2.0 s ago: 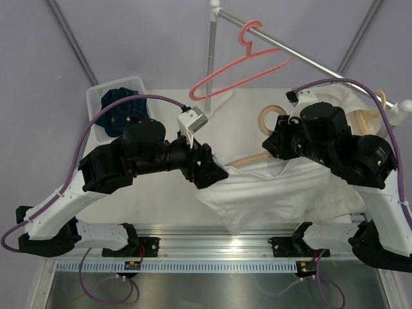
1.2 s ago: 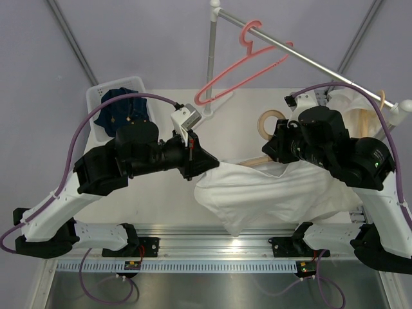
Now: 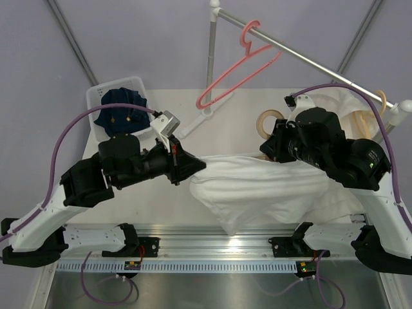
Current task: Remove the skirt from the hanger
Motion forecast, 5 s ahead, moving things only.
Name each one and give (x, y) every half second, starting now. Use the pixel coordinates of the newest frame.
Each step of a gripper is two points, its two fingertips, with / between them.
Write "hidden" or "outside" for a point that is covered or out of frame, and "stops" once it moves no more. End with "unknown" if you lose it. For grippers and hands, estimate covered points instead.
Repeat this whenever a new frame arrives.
white skirt: (260, 190) (255, 187) (253, 186) (253, 182) (289, 196) (298, 200) (296, 198) (294, 195) stops
tan rounded hanger: (268, 165) (263, 158) (261, 148) (258, 145) (262, 160) (272, 168) (265, 139) (257, 107) (267, 87) (278, 86) (283, 92)
robot's left gripper: (205, 162)/(205, 162) (191, 169)/(191, 169) (193, 176)/(193, 176) (188, 188)/(188, 188) (177, 157)/(187, 177) (214, 165)/(228, 183) (218, 172)/(219, 172) (214, 136)/(214, 136) (238, 111)/(238, 111) (222, 113)/(244, 124) (248, 155)/(267, 176)
robot's right gripper: (263, 146)/(268, 145) (263, 143)/(267, 143) (266, 141)/(270, 141) (266, 125)/(270, 126) (271, 140)/(275, 140) (272, 143)/(276, 143) (269, 137)/(294, 135) (322, 130)/(345, 131) (345, 138)/(364, 141) (344, 137)/(363, 141) (339, 136)/(359, 140)

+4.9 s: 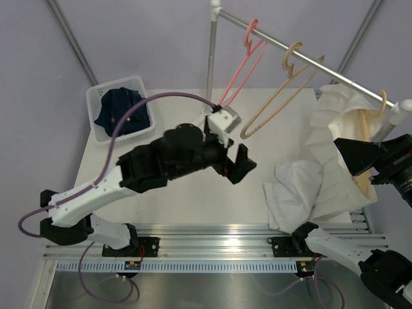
white skirt: (294, 194) (294, 194) (294, 194) (293, 194) (290, 193) (268, 194) (217, 195) (164, 175) (142, 119) (120, 85) (121, 101)
tan rounded hanger: (283, 92) (283, 91) (279, 90) (274, 94) (274, 94) (277, 90) (278, 91) (274, 92) (274, 92) (278, 91) (275, 92)
robot's left gripper: (235, 144)/(256, 164) (275, 182)/(291, 200) (279, 185)/(299, 192) (281, 188)/(302, 188) (279, 191)/(297, 188) (266, 190)/(266, 190) (199, 182)/(199, 182) (149, 147)/(149, 147) (120, 86)/(120, 86) (100, 40)/(100, 40) (113, 90)/(113, 90)
robot's right gripper: (339, 136)/(359, 141) (357, 140)/(374, 145) (354, 139)/(370, 145) (343, 139)/(361, 145) (346, 142)/(363, 148) (340, 142)/(358, 148) (323, 144)/(344, 149) (298, 142)/(322, 144) (286, 143)/(310, 143) (280, 144)/(304, 143) (282, 142)/(305, 141)

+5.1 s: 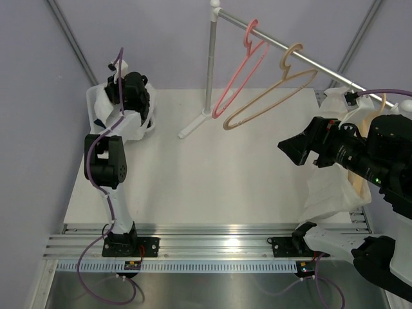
white skirt: (124, 109) (115, 108) (109, 109) (113, 113) (116, 114) (118, 115) (121, 116) stops
white plastic basket: (120, 110) (120, 110) (120, 110) (120, 110) (124, 110) (127, 110) stops
robot's left gripper: (102, 92)/(102, 92) (88, 93)/(88, 93) (89, 91)/(89, 91) (124, 106)/(124, 106) (121, 121)/(135, 109) (132, 104)/(149, 92) (160, 91)/(184, 80) (171, 118)/(194, 114) (185, 122)/(208, 122) (189, 113)/(213, 119) (189, 112)/(213, 118)
robot's right gripper: (280, 141)/(303, 140) (266, 145)/(291, 143) (266, 142)/(290, 140) (271, 141)/(295, 140) (285, 138)/(309, 138) (296, 139)/(317, 141) (306, 108)/(333, 119) (342, 110)/(371, 127) (344, 136)/(369, 152) (354, 140)/(378, 158) (339, 152)/(364, 167)

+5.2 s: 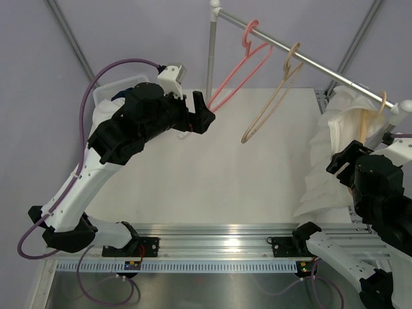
cream ruffled skirt: (336, 151) (330, 150) (318, 148) (306, 145) (299, 141) (294, 142) (298, 155) (302, 161) (301, 162) (299, 162) (299, 158)
light wooden hanger: (360, 143) (351, 138) (337, 129) (326, 119) (312, 112) (307, 111) (310, 121) (316, 127) (315, 127) stops
robot's left gripper: (189, 109)/(214, 115) (188, 112)/(212, 117) (188, 113)/(212, 118) (206, 120)/(227, 130) (241, 135)/(257, 158) (254, 154)/(269, 182) (274, 181)/(289, 214) (289, 190)/(303, 223) (290, 185)/(301, 215) (297, 184)/(304, 211) (300, 194)/(303, 203)
robot's right gripper: (336, 153)/(358, 165) (339, 147)/(343, 149) (323, 138)/(327, 139) (315, 125)/(319, 126) (299, 119)/(303, 120) (296, 115)/(298, 117) (296, 125)/(298, 127) (303, 131)/(304, 132) (299, 133)/(301, 134) stops

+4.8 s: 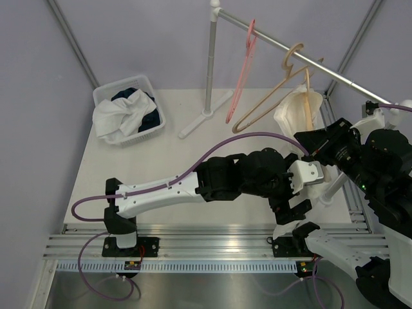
cream ruffled skirt: (300, 161) (298, 153) (274, 149) (261, 170) (244, 177) (225, 188) (215, 195) (215, 195) (214, 195) (210, 195) (203, 194)
light wooden hanger: (312, 126) (312, 129) (313, 141) (309, 161) (327, 170) (332, 153) (332, 131) (328, 126) (325, 130) (330, 127) (319, 124)
robot's left gripper: (297, 186)/(305, 216) (292, 191)/(292, 191) (241, 175)/(241, 175) (256, 165)/(256, 165) (237, 166)/(237, 166) (199, 171)/(199, 171) (194, 176)/(194, 176) (194, 178)/(194, 178) (193, 179)/(193, 179) (186, 180)/(186, 180) (180, 176)/(180, 176)
robot's right gripper: (297, 132)/(298, 134) (299, 130)/(300, 131) (301, 134)/(303, 135) (299, 168)/(300, 169) (326, 176)/(327, 176) (321, 148)/(322, 150) (318, 125)/(319, 127) (315, 125)/(316, 126) (305, 125)/(322, 138) (327, 122)/(345, 135) (333, 135)/(354, 147)

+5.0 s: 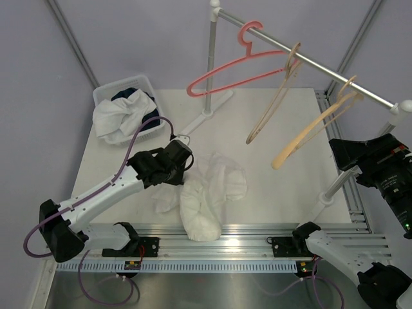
cream ruffled skirt: (203, 194) (190, 181) (182, 157) (174, 164) (163, 183) (159, 179) (160, 178) (160, 179) (162, 180) (168, 181) (167, 178)
light wooden hanger: (319, 124) (325, 117) stops
robot's left gripper: (178, 178)/(178, 178) (153, 150)/(153, 150) (160, 120)/(160, 120) (145, 126)/(145, 126) (167, 158)/(167, 158) (145, 167)/(152, 164) (141, 170)/(163, 160) (147, 186)/(168, 177) (151, 196)/(171, 188) (172, 188)/(172, 188) (169, 142)/(169, 142)
robot's right gripper: (334, 138)/(354, 149) (320, 139)/(342, 150) (307, 125)/(333, 133) (308, 129)/(333, 138) (311, 137)/(334, 146) (313, 140)/(336, 149) (312, 142)/(336, 151) (315, 147)/(338, 155) (316, 148)/(339, 157) (322, 148)/(345, 158) (323, 148)/(346, 158)

